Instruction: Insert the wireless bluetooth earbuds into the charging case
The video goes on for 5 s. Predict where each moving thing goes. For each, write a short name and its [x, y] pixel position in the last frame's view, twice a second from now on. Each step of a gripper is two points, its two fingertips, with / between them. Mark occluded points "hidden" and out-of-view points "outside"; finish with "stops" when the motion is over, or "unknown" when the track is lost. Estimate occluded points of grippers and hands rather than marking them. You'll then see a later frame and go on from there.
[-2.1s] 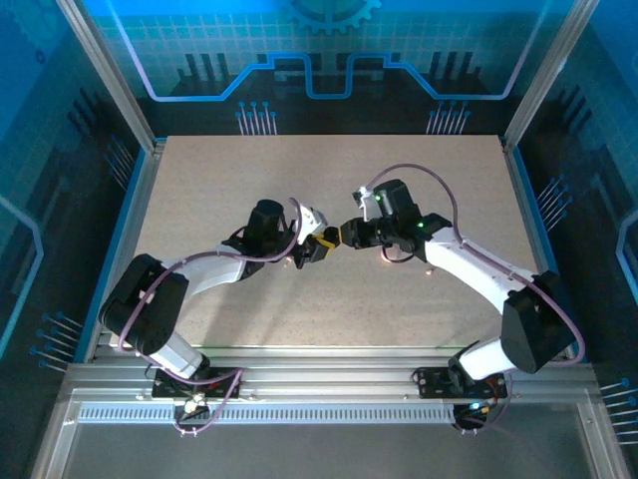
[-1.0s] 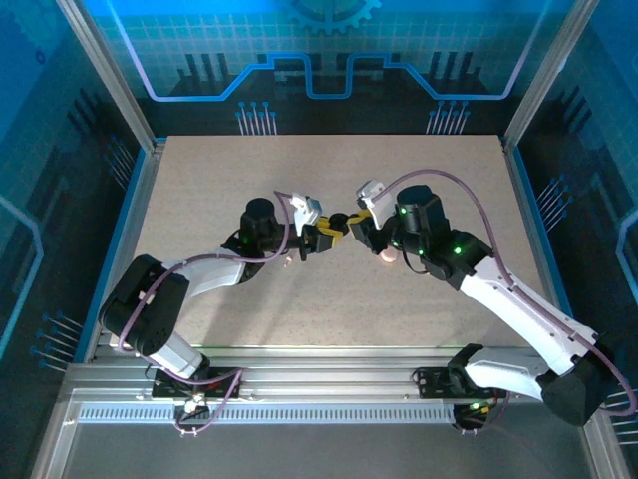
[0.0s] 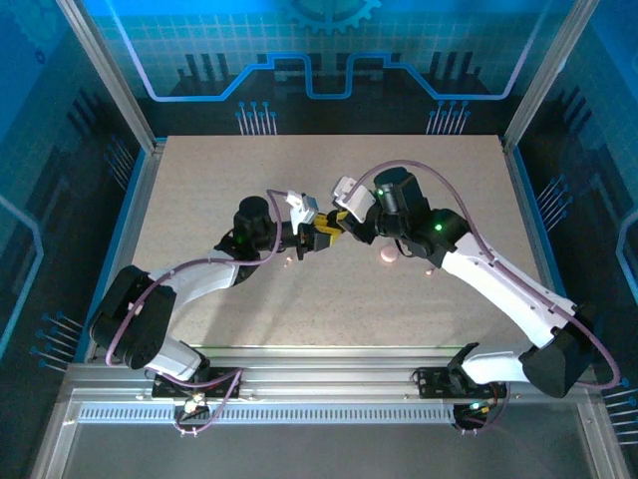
robot's right gripper: [341, 215]/[345, 209] [339, 220]/[342, 214] [340, 220]/[343, 213] [339, 223]/[342, 216] [341, 226]/[344, 219] [341, 231]/[346, 219] [346, 235]/[356, 217] [345, 224]/[357, 215] [338, 223]/[350, 224] [337, 219]/[349, 221] [333, 220]/[345, 222]

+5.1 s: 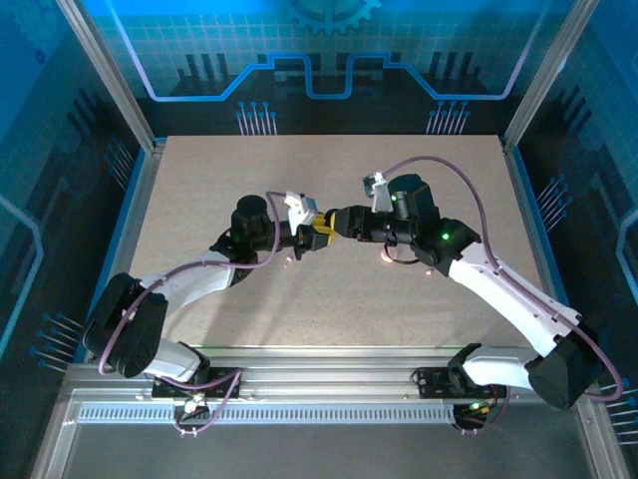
robot's right gripper: [333, 220]/[344, 222] [329, 225]/[340, 225] [331, 222]/[344, 220] [328, 220]/[341, 218] [330, 221]/[341, 219] [330, 226]/[340, 223] [333, 225]/[345, 222] [329, 227]/[340, 224] [322, 223]/[332, 221] [324, 221]/[334, 218] [358, 207]/[369, 205]

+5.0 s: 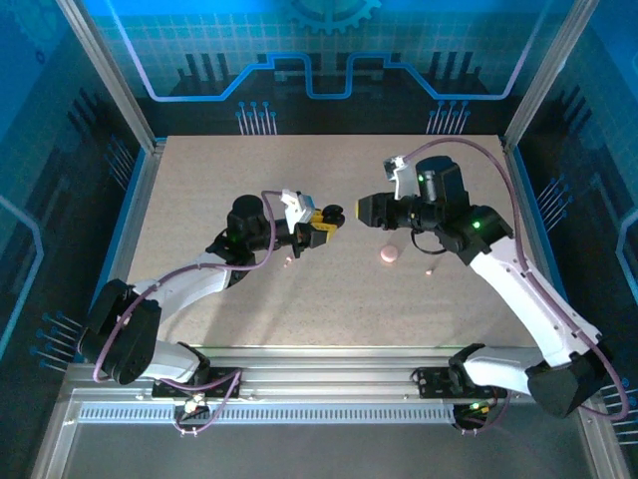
robot's right gripper: [357, 207]/[369, 205] [369, 211]/[381, 210] [380, 216]/[392, 212] [384, 221]/[394, 215] [385, 223]/[393, 216] [385, 224]/[392, 219] [386, 227]/[392, 223] [386, 227]/[391, 223] [386, 214]/[391, 211] [380, 213]/[384, 211] [372, 209]/[377, 209]

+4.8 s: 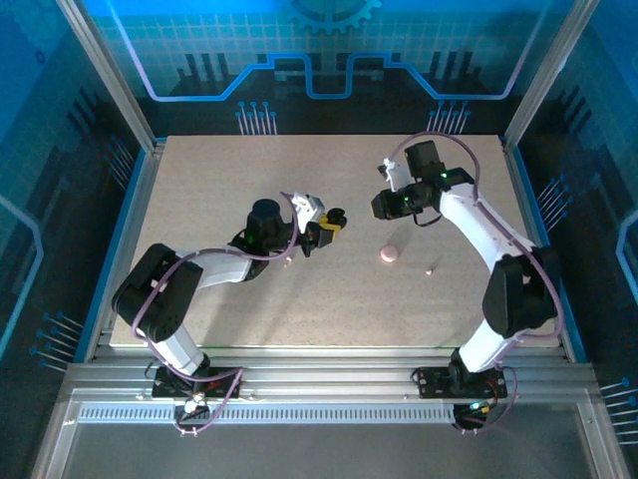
robot's right gripper: [374, 211]/[378, 210] [367, 208]/[372, 208] [353, 214]/[357, 215] [347, 207]/[351, 209] [346, 209]/[350, 210] stops

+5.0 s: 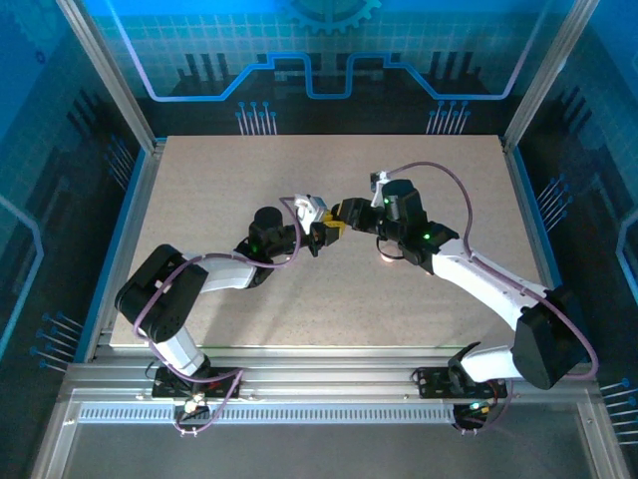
black charging case: [339, 215] [338, 213] [338, 211] [338, 211] [339, 213] [341, 219] [341, 228] [341, 235] [342, 235] [343, 239] [343, 241]
black earbud: hidden hidden hidden [342, 213] [342, 215] [344, 222] [344, 231] [344, 238] [345, 237] hidden hidden
robot's left gripper: [341, 218]/[344, 223] [341, 217]/[344, 221] [341, 214]/[344, 219] [341, 214]/[343, 219] [341, 217]/[344, 222] [343, 222]/[345, 227] [342, 237]/[343, 243] [342, 240]/[343, 247] stops
robot's right gripper: [341, 207]/[349, 209] [344, 207]/[354, 209] [350, 204]/[363, 207] [349, 202]/[362, 205] [349, 207]/[361, 211] [365, 205]/[380, 200] [367, 242]/[375, 218] [357, 253]/[359, 229] [350, 252]/[351, 232] stops

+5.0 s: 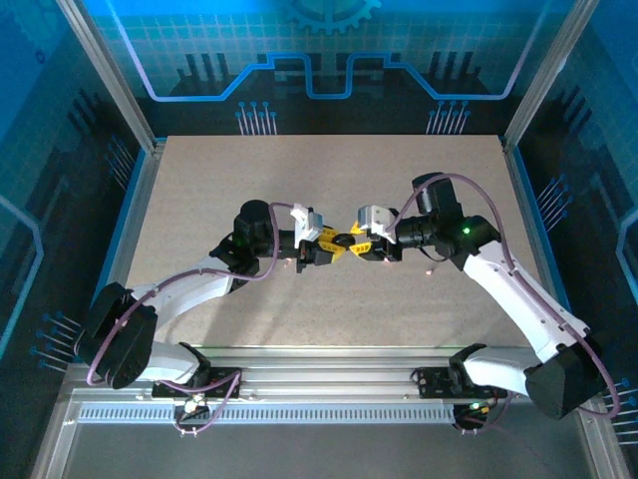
black charging case: [343, 241] [343, 241] [351, 234] [374, 219] [392, 217] [409, 218] [419, 220] stops
robot's left gripper: [344, 242]/[344, 249] [344, 243]/[345, 249] [341, 230]/[345, 260] [331, 218]/[344, 246] [330, 215]/[345, 240] [332, 212]/[347, 236] [333, 212]/[348, 236] [334, 212]/[349, 236] [334, 211]/[349, 235] [318, 216]/[340, 231] [285, 251]/[312, 248]
robot's right gripper: [352, 248]/[352, 234] [351, 245]/[351, 238] [358, 238]/[358, 234] [377, 220]/[378, 217] [401, 216]/[403, 214] [418, 218]/[421, 216] [418, 222]/[422, 220] [421, 223]/[428, 220] [420, 216]/[430, 211] [401, 220]/[417, 216] [381, 248]/[400, 243]

